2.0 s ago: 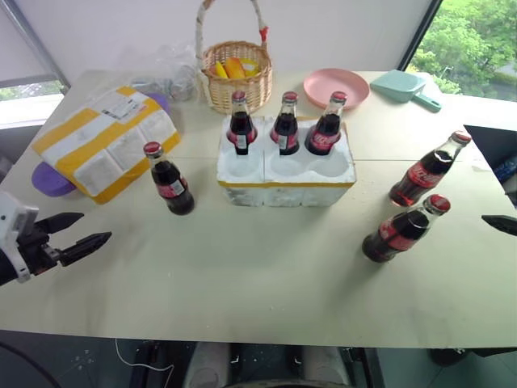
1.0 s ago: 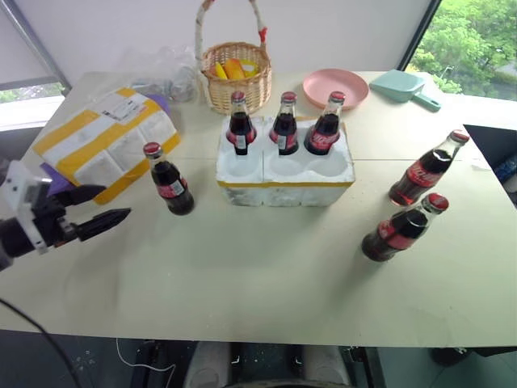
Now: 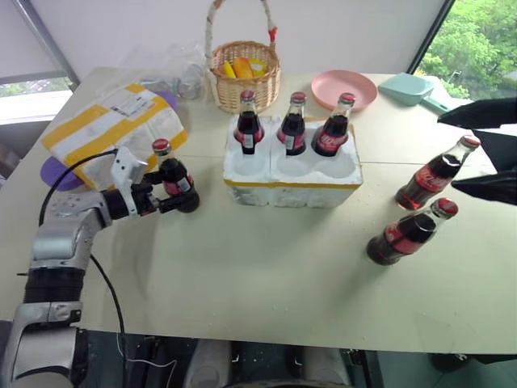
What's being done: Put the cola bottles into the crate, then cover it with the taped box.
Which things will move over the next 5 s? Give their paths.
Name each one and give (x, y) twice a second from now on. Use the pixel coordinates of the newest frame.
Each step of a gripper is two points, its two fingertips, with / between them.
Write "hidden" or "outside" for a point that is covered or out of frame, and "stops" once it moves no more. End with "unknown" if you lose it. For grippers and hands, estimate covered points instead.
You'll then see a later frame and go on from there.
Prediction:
glass cola bottle: (176, 179) (176, 181) (189, 107) (234, 119) (247, 149) (250, 154) stops
glass cola bottle: (407, 233) (407, 233) (407, 233) (407, 233) (407, 233) (409, 233) (411, 234) (410, 232) (407, 229) (413, 235) (418, 214)
left gripper: (174, 173)/(195, 196) (182, 174)/(201, 194) (207, 114)/(224, 135) (247, 124)/(260, 144) (262, 140)/(270, 165) (235, 140)/(240, 175) (227, 157)/(223, 198) (238, 164)/(236, 202) (238, 162)/(238, 200) (238, 161)/(239, 200) (241, 161)/(242, 202)
right gripper: (450, 183)/(437, 120) (434, 192)/(422, 131) (418, 197)/(410, 140) (414, 199)/(413, 144) (410, 191)/(416, 140) (436, 173)/(445, 130) (447, 205)/(460, 174) (405, 269)/(432, 249) (394, 248)/(423, 233) (389, 234)/(420, 223) (385, 209)/(414, 200)

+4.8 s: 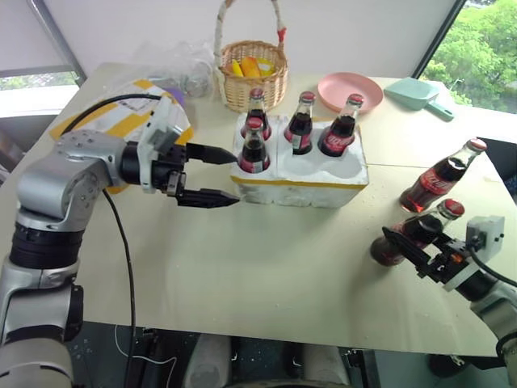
glass cola bottle: (252, 154) (249, 154) (249, 154) (249, 154) (249, 154) (249, 154) (249, 154) (249, 154) (249, 154) (244, 154) (241, 154)
glass cola bottle: (414, 235) (424, 183) (374, 164) (323, 146) (300, 147) (298, 154) (297, 155) (297, 155) (297, 155) (291, 154) (290, 154)
glass cola bottle: (437, 178) (433, 175) (433, 175) (433, 175) (433, 175) (433, 175) (433, 175) (433, 175) (434, 174) (425, 135) (381, 119)
white foam box with yellow tape: (120, 135) (114, 137) (111, 137) (109, 136) (111, 136) (113, 136) (113, 136) (113, 136) (113, 136) (107, 139) (106, 139)
left gripper: (238, 160)/(241, 200) (246, 163)/(245, 205) (244, 162)/(246, 204) (242, 160)/(247, 202) (245, 158)/(250, 200) (256, 156)/(259, 197) (265, 153)/(266, 195) (261, 155)/(263, 197) (258, 155)/(261, 197) (254, 154)/(259, 195) (249, 152)/(255, 193)
right gripper: (382, 227)/(413, 220) (389, 181)/(417, 171) (342, 170)/(366, 156) (295, 158)/(316, 142) (282, 163)/(303, 141) (332, 187)/(361, 168) (396, 195)/(438, 191) (413, 180)/(451, 182) (416, 168)/(449, 166) (397, 129)/(428, 124) (350, 119)/(378, 110)

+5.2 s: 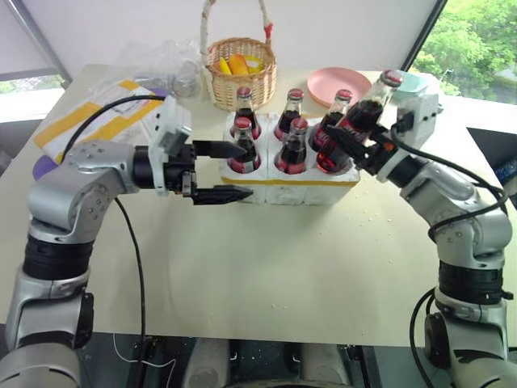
glass cola bottle: (356, 126) (328, 151) (334, 155) (334, 155) (340, 155) stops
white foam box with yellow tape: (107, 138) (103, 141) (106, 140) (106, 139) (113, 134) (112, 130) (109, 122) (160, 50) (301, 55) (306, 83) (311, 102)
left gripper: (247, 151)/(254, 192) (245, 151)/(252, 192) (195, 137)/(215, 176) (88, 169)/(103, 186) (55, 171)/(68, 191) (69, 165)/(80, 180) (71, 154)/(81, 166) (84, 70)/(91, 83) (196, 47)/(200, 65) (212, 65)/(213, 82) (227, 77)/(225, 94)
right gripper: (326, 127)/(352, 116) (301, 159)/(330, 140) (334, 143)/(369, 112) (360, 154)/(377, 118) (344, 154)/(360, 116) (347, 153)/(363, 116) (351, 156)/(367, 119) (369, 165)/(384, 129) (373, 166)/(391, 134) (380, 171)/(399, 139) (384, 175)/(405, 143)

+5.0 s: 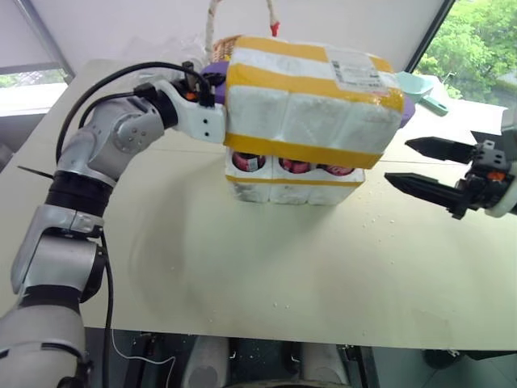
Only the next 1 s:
white foam box with yellow tape: (311, 102) (308, 114) (305, 126)
left gripper: (227, 77)/(225, 94) (186, 121)/(190, 147) (145, 166)/(154, 200)
right gripper: (384, 175)/(405, 143) (385, 180)/(405, 150) (387, 185)/(406, 156)

